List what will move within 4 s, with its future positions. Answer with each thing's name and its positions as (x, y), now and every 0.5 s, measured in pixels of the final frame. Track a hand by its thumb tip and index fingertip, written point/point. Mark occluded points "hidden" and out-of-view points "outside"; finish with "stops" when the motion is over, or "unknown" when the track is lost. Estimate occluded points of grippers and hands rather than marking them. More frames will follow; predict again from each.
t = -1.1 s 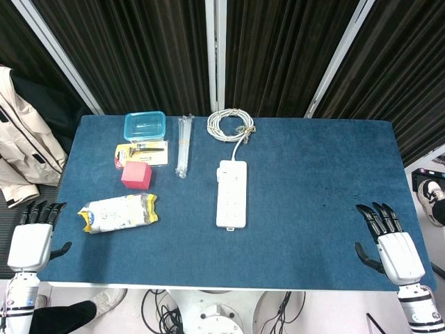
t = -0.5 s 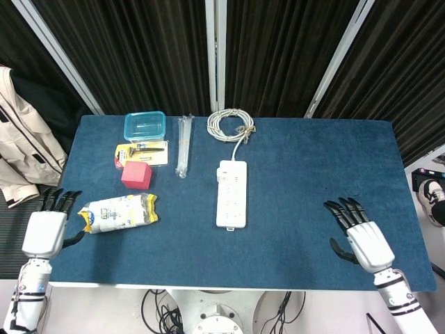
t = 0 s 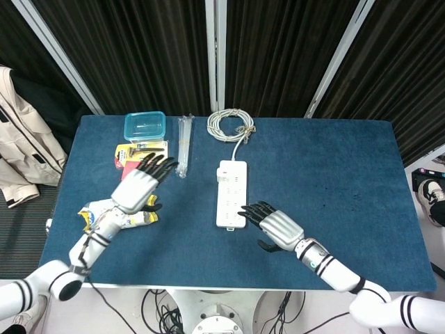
white charger plug: (223, 175) (223, 175) hidden hidden hidden hidden hidden hidden (196, 199)
left robot hand: (161, 205)/(178, 163) (216, 195)/(238, 166) (227, 188)/(241, 173) (225, 184)/(236, 173) (226, 181)/(234, 173) (225, 180)/(233, 172) (224, 178)/(231, 171) (211, 178)/(219, 170) (191, 197)/(208, 170)
right robot hand: (259, 241)/(238, 213) (244, 237)/(225, 209) (243, 237)/(224, 211) (242, 237)/(223, 210) (241, 236)/(223, 210) (241, 236)/(223, 210) (241, 236)/(223, 210) (242, 236)/(224, 209) (260, 229)/(243, 200)

